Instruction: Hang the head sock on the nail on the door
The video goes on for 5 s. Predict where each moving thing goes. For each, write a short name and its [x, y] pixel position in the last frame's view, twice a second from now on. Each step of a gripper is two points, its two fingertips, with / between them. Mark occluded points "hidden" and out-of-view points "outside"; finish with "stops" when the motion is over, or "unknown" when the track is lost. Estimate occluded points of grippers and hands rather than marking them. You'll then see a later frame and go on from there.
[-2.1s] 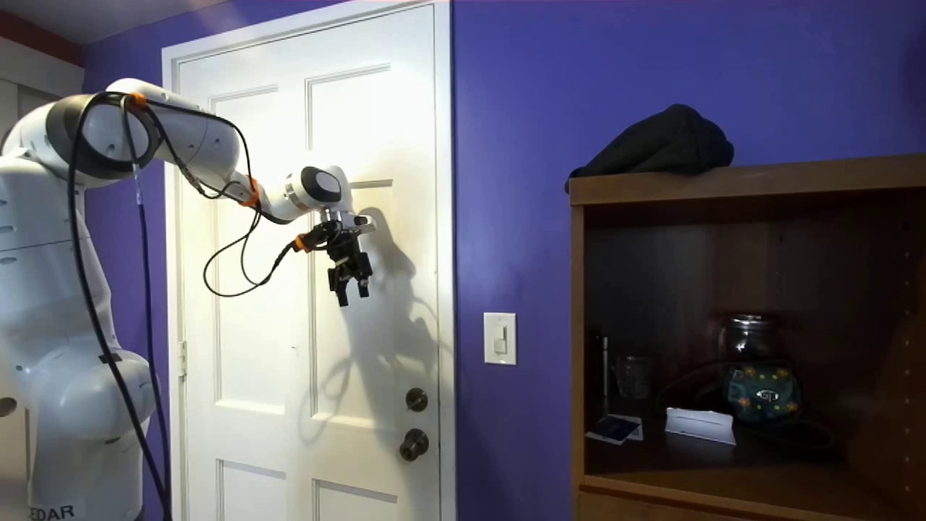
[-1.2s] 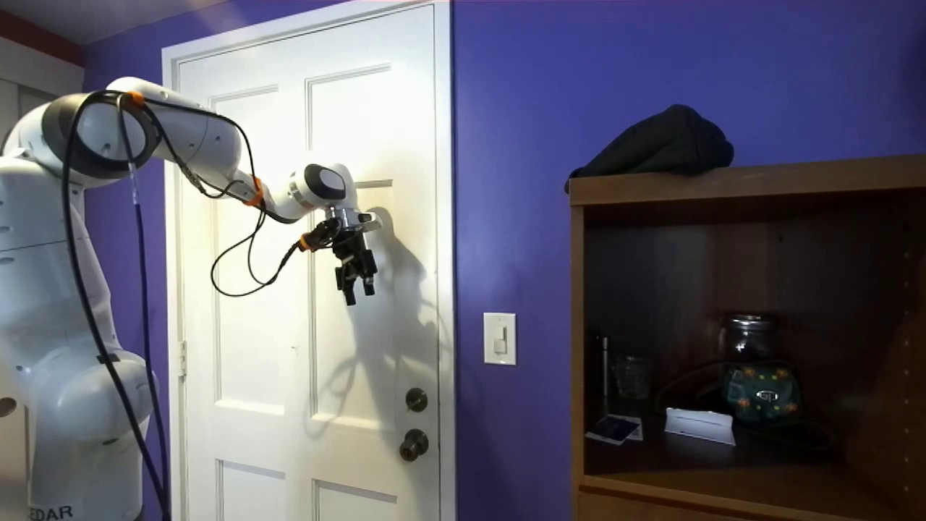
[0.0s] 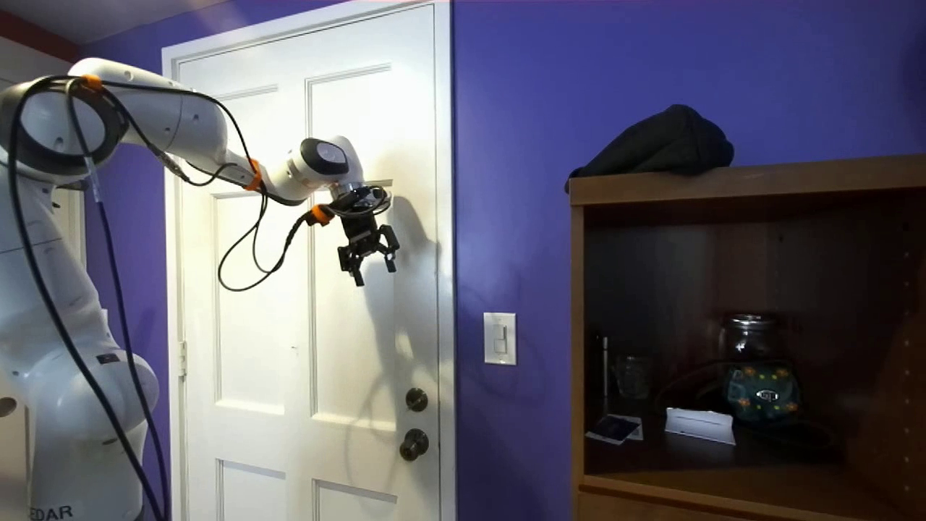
gripper: [393, 271]/[364, 285] [427, 243]/[396, 260] [426, 244]/[396, 261] [456, 228]/[425, 250] [516, 181]/[486, 214] [527, 173]/[497, 207] [563, 140]/[533, 182] [592, 132]/[560, 177] [601, 139]/[564, 181] [611, 146]/[568, 188] [610, 162]/[577, 190]

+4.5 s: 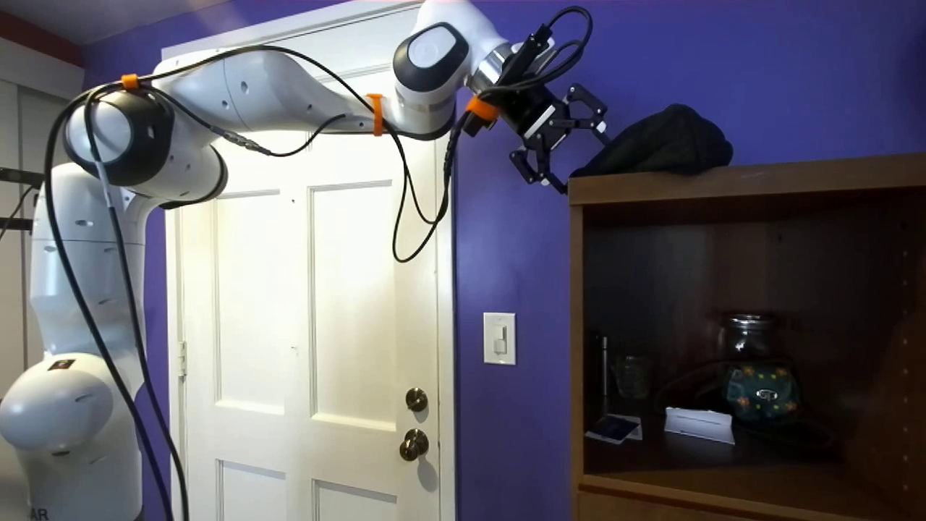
black head sock: [660, 146] [654, 146] [648, 145] [637, 145] [564, 164] [506, 215] [461, 260] [446, 267] [445, 273] [409, 290] [368, 308]
gripper: [612, 147]/[568, 188] [609, 163]/[578, 189] [599, 177]/[593, 181] [565, 172]/[562, 175] [517, 158]/[514, 160] [474, 175]/[472, 176] [461, 211]/[458, 212] [460, 213]/[457, 214] [451, 223]/[448, 223] [403, 240]/[401, 240] [368, 265]/[365, 265]

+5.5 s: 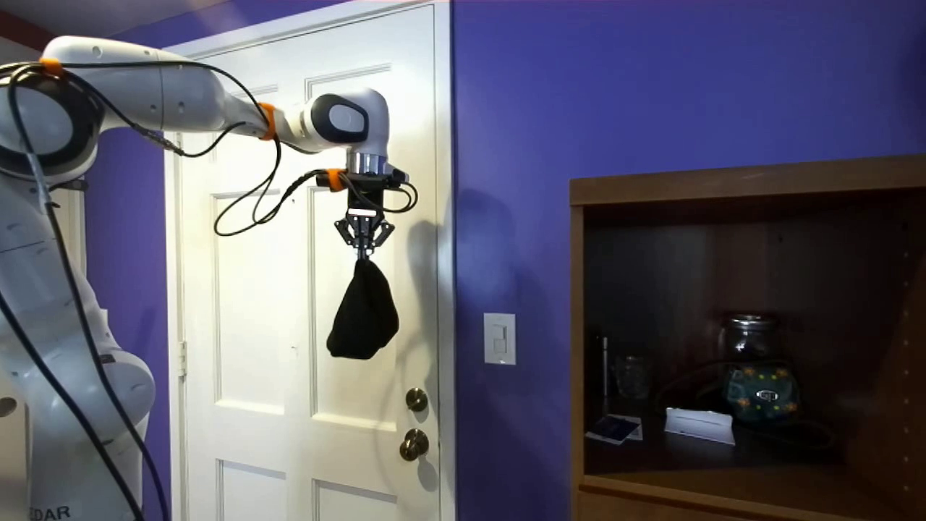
black head sock: [363, 314] [329, 332] [309, 340] [288, 346] [288, 349] [283, 353] [281, 359] [280, 366] [279, 372] [279, 379] [278, 384]
gripper: [366, 267]/[364, 266] [337, 287]/[335, 287] [308, 300]/[305, 300] [295, 307]/[293, 307] [292, 309]/[289, 308] [288, 315]/[286, 315] [287, 323]/[285, 322] [288, 331]/[286, 331] [292, 338]/[290, 337] [293, 342]/[290, 342] [299, 343]/[284, 340]

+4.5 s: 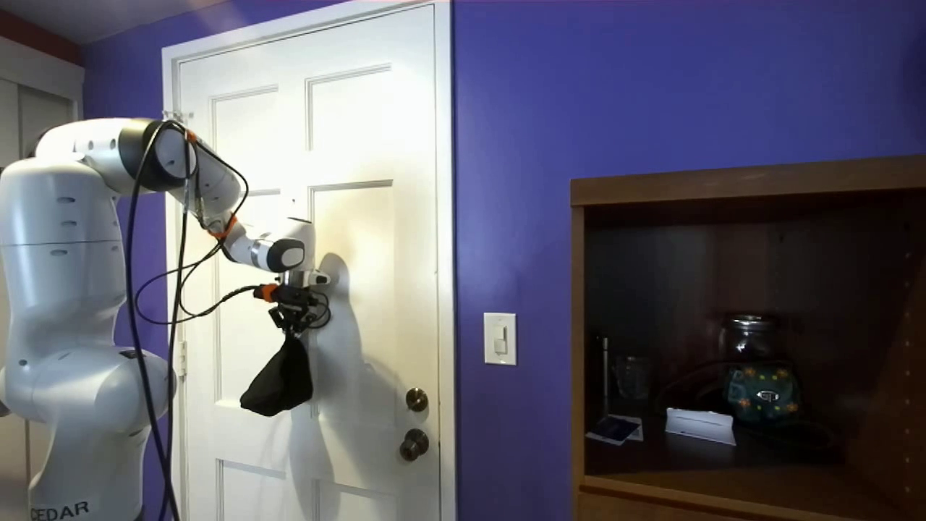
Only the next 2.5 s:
gripper: [293, 343]/[289, 342] [299, 343]/[284, 340] [304, 335]/[278, 331] [305, 311]/[275, 310] [303, 283]/[273, 283] [304, 266]/[274, 267]

